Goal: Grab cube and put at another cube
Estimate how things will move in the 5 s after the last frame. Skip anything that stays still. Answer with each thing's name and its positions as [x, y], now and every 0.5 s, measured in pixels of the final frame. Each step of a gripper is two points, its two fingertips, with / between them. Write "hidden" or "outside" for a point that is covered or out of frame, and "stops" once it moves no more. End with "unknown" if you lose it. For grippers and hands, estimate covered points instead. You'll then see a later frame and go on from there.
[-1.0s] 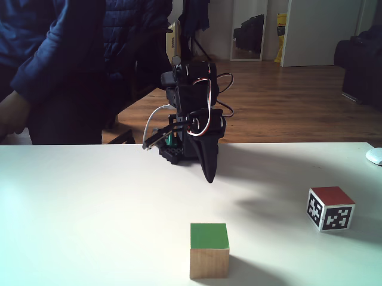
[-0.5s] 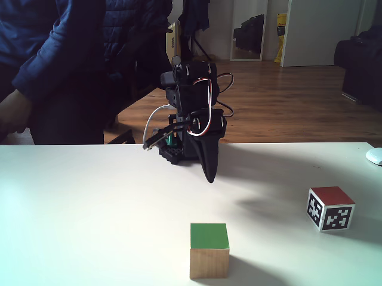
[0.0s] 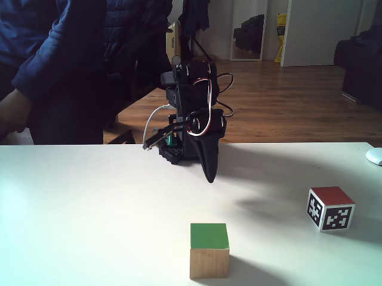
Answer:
wooden cube with green top: [209, 250] [209, 250] [209, 250] [209, 250] [209, 250] [209, 250] [210, 251] [261, 186] [298, 175] [334, 165] [337, 176]
black robot gripper: [209, 180]/[211, 182] [211, 162]/[214, 164] [221, 161]/[233, 164] [209, 201]/[217, 226] [206, 226]/[209, 259] [210, 245]/[213, 279] [211, 247]/[213, 271] [254, 182]/[272, 197] [288, 173]/[312, 185] [321, 163]/[352, 173] [325, 173]/[355, 186]

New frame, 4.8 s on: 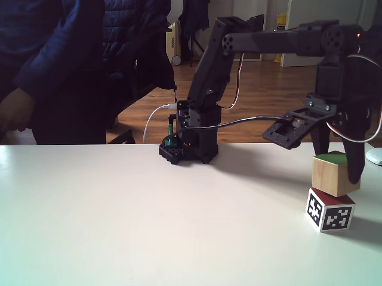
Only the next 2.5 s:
wooden cube with green top: [336, 173] [338, 181] [340, 182] stops
black robot gripper: [324, 171]/[354, 183] [327, 176]/[358, 192] [330, 159]/[371, 170] [313, 129]/[353, 128] [251, 111]/[271, 103] [199, 126]/[205, 130]

